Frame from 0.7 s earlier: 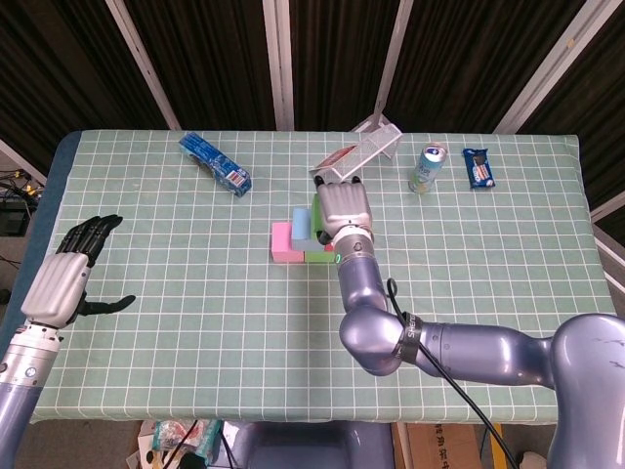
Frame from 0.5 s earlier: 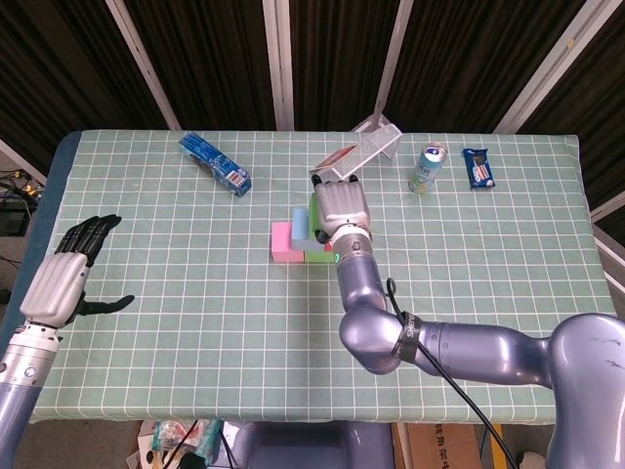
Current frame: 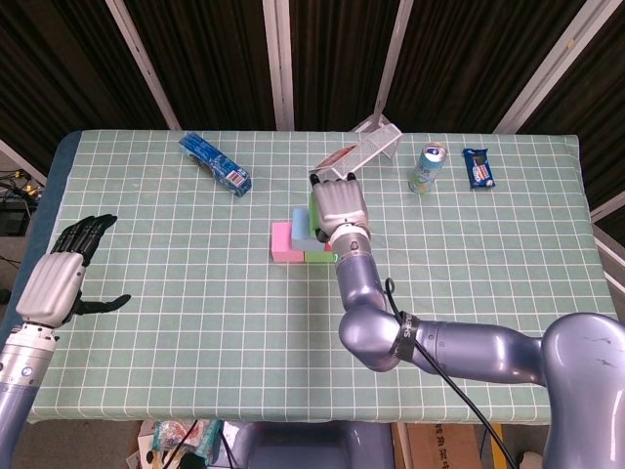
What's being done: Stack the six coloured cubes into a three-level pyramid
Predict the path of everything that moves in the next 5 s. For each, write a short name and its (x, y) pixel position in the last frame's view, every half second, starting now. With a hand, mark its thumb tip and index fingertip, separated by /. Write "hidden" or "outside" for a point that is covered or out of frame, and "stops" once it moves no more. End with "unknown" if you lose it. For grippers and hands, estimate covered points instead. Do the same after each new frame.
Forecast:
green cube: (329, 215) (336, 216) (340, 216) stops
right robot hand: (319, 233)/(313, 175) (325, 234)/(320, 176) stops

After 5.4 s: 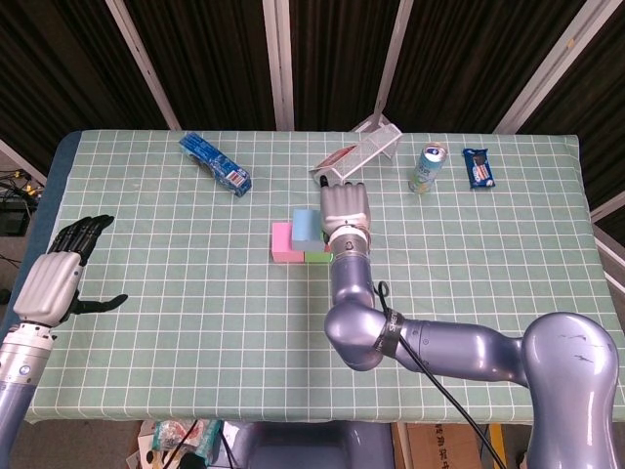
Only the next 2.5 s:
left robot hand: (127, 296)/(113, 218) (126, 295)/(112, 217) (124, 294)/(110, 215) (118, 291)/(101, 212) (111, 286)/(90, 209) (79, 316)/(49, 244)
right robot hand: (326, 236)/(323, 176) (328, 237)/(324, 178) (330, 241)/(325, 182) (368, 242)/(369, 179) (416, 242)/(424, 174) (491, 315)/(506, 250)

